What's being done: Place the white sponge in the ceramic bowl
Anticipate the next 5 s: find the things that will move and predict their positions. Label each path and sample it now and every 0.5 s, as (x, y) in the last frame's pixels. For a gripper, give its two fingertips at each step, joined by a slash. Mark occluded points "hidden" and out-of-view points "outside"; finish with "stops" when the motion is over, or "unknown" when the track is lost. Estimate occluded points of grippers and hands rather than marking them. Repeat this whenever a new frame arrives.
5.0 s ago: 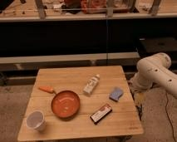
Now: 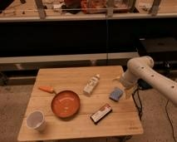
robot's right gripper: (125, 97)/(114, 82) (124, 98)/(112, 83) (122, 98)/(110, 84) (121, 99)/(109, 85) (121, 99)/(108, 85) (119, 99)/(107, 86) (119, 99)/(107, 86) (126, 96)/(112, 85) (124, 96)/(108, 89) (123, 97)/(107, 90) (123, 97)/(107, 90)

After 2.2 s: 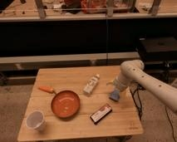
robot's right gripper: (120, 99)/(107, 86) (119, 99)/(106, 86) (123, 98)/(110, 85) (125, 95)/(110, 86) (123, 97)/(107, 90) (123, 97)/(108, 89) (124, 96)/(108, 89) stops

